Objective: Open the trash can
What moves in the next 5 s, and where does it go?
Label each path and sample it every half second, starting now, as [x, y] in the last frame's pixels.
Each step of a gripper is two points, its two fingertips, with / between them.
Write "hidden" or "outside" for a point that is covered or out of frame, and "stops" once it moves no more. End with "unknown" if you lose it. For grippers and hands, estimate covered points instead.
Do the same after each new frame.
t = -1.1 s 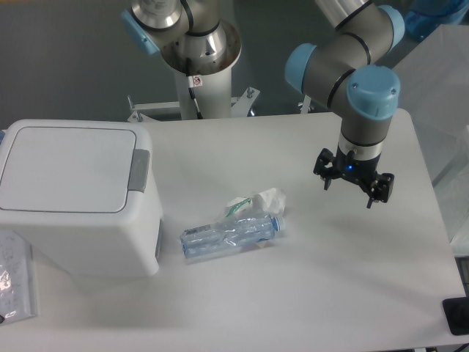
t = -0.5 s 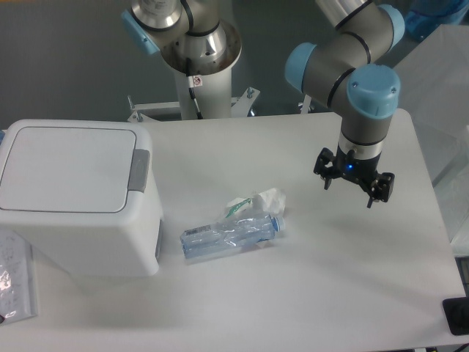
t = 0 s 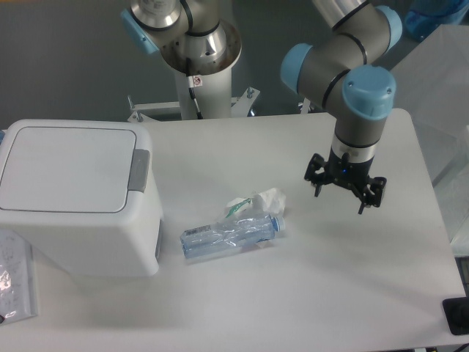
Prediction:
white trash can lid: [67, 169] [67, 169] [67, 169] [67, 169] [67, 169] [67, 169] [67, 169] [67, 169] [11, 141] [10, 144] [10, 145]
gripper: [350, 218]/[310, 202] [320, 242]/[276, 229] [287, 249]/[237, 240] [225, 233]/[170, 219] [196, 203]/[143, 187] [187, 204]/[134, 188] [180, 205]/[129, 188] [180, 205]/[129, 189] [180, 206]/[129, 190] [183, 207]/[130, 190] [242, 232]/[188, 218]

